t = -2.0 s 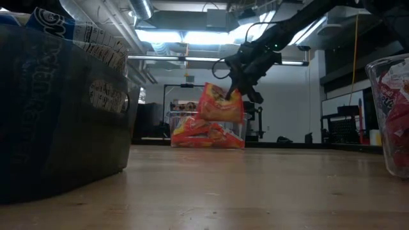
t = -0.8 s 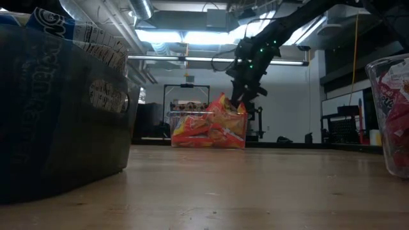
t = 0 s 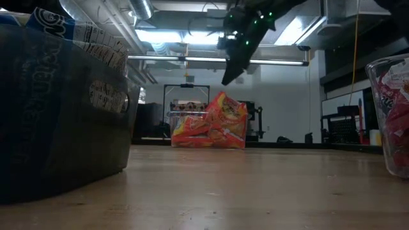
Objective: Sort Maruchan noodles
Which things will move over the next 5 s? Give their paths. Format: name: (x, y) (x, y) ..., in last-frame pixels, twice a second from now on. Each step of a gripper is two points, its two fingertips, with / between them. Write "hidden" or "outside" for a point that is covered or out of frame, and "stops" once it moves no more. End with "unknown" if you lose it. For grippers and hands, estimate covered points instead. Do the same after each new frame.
orange Maruchan noodle packet: (226, 114) (226, 114) (226, 121) (225, 122) (225, 122) (224, 126) stops
robot's left gripper: (79, 39)/(83, 31) (79, 39)/(83, 31) (79, 38)/(83, 30) (79, 32)/(84, 23) (79, 32)/(84, 23) (79, 32)/(84, 23) (81, 28)/(85, 17) (81, 19)/(86, 9) (77, 33)/(81, 25) (80, 25)/(78, 13) (81, 4)/outside
robot's right gripper: (222, 84)/(224, 85) (223, 89)/(225, 89) (223, 100)/(226, 98) (216, 89)/(221, 90) (212, 100)/(218, 101) (212, 116)/(217, 117) (208, 50)/(211, 56) outside outside (315, 21)/(312, 35) (316, 67)/(316, 81)

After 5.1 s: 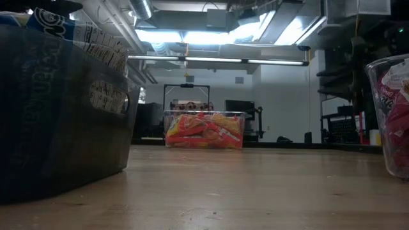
robot's left gripper: (80, 3)/outside outside outside outside outside outside (59, 10)/outside (64, 40)/(40, 27) (73, 44)/(53, 30) stops
robot's right gripper: (316, 75)/(317, 89) (319, 53)/(316, 68) (319, 53)/(316, 67) (326, 42)/(318, 57) (332, 30)/(320, 47) (317, 52)/(311, 66) (334, 33)/(320, 50) (329, 55)/(318, 68) stops

